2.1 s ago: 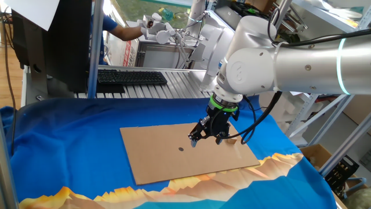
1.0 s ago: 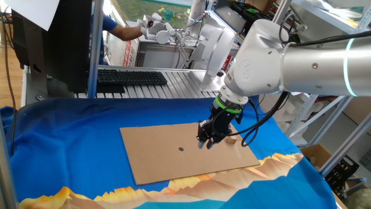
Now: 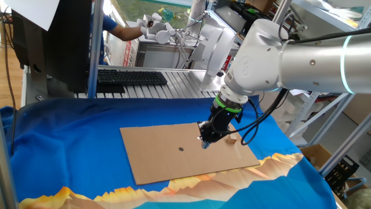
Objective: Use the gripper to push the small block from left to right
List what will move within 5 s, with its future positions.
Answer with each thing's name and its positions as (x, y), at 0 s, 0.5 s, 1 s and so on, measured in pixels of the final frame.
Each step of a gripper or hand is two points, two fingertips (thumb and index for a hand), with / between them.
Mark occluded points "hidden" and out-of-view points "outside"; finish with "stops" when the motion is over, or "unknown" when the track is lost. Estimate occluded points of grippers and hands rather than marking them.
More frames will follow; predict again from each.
gloved human hand: (147, 23)/(154, 26) (148, 23)/(155, 26) (148, 24)/(155, 27) (149, 24)/(156, 27) (149, 24)/(156, 27) (150, 23)/(157, 26) (154, 22)/(161, 26) (159, 21)/(166, 24) (164, 19)/(171, 22) (166, 18)/(173, 21) (162, 18)/(169, 20)
gripper: (200, 150)/(200, 150) (200, 150)/(200, 150) (202, 149)/(202, 149) (200, 150)/(203, 150) (199, 149)/(203, 150) (203, 148)/(203, 148) (211, 141)/(211, 141) (224, 130)/(224, 130) (228, 130)/(228, 130) stops

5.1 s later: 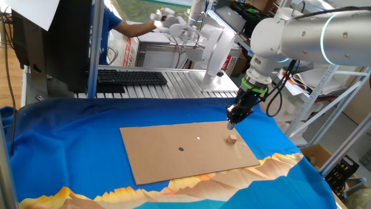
gloved human hand: (161, 18)/(168, 20) (144, 14)/(151, 16) (137, 14)/(144, 15) (133, 15)/(140, 16) (139, 15)/(146, 17) (145, 15)/(152, 17) (149, 15)/(156, 17) (151, 16)/(158, 18) (150, 18)/(157, 21) (149, 21)/(156, 23) (149, 22)/(156, 25)
gripper: (227, 130)/(227, 130) (227, 129)/(227, 129) (227, 129)/(227, 129) (227, 127)/(227, 127) (233, 121)/(233, 121) (246, 116)/(246, 116) (253, 112)/(253, 112) (252, 115)/(252, 115) (250, 117)/(250, 117) (247, 120)/(247, 120) (245, 124)/(245, 124)

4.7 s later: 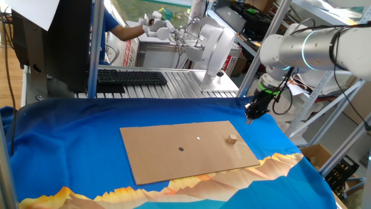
gloved human hand: (149, 21)/(156, 24) (149, 23)/(156, 25) (149, 24)/(156, 27) (149, 25)/(156, 27) (148, 21)/(155, 23) (148, 16)/(156, 18) (151, 8)/(159, 10) (154, 2)/(161, 3) (151, 3)/(158, 5) (149, 6)/(157, 8) (149, 9)/(157, 11)
gripper: (247, 120)/(247, 120) (245, 124)/(245, 124) (245, 125)/(245, 125) (245, 125)/(245, 125) (245, 124)/(245, 124) (245, 122)/(245, 122) (245, 122)/(245, 122) (245, 122)/(245, 122) (240, 122)/(240, 122) (238, 123)/(238, 123) (237, 128)/(237, 128)

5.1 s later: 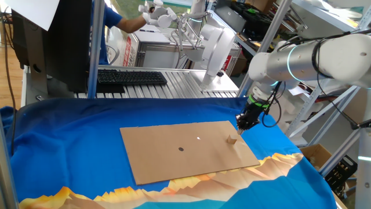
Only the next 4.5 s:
small wooden block: (232, 139) (232, 139) (232, 139) (232, 139) (232, 139) (232, 139) (229, 139) (225, 139) (222, 139) (221, 139)
gloved human hand: (149, 10)/(157, 12) (150, 13)/(158, 15) (150, 14)/(158, 16) (150, 14)/(157, 17) (149, 16)/(156, 18) (148, 17)/(156, 19) (146, 16)/(153, 18) (142, 16)/(150, 18) (141, 12)/(148, 15) (141, 10)/(148, 12)
gripper: (238, 130)/(238, 130) (238, 133)/(238, 133) (238, 134)/(238, 134) (238, 135)/(238, 135) (236, 135)/(236, 135) (234, 136)/(234, 136) (232, 136)/(232, 136) (228, 137)/(228, 137) (225, 136)/(225, 136) (232, 131)/(232, 131)

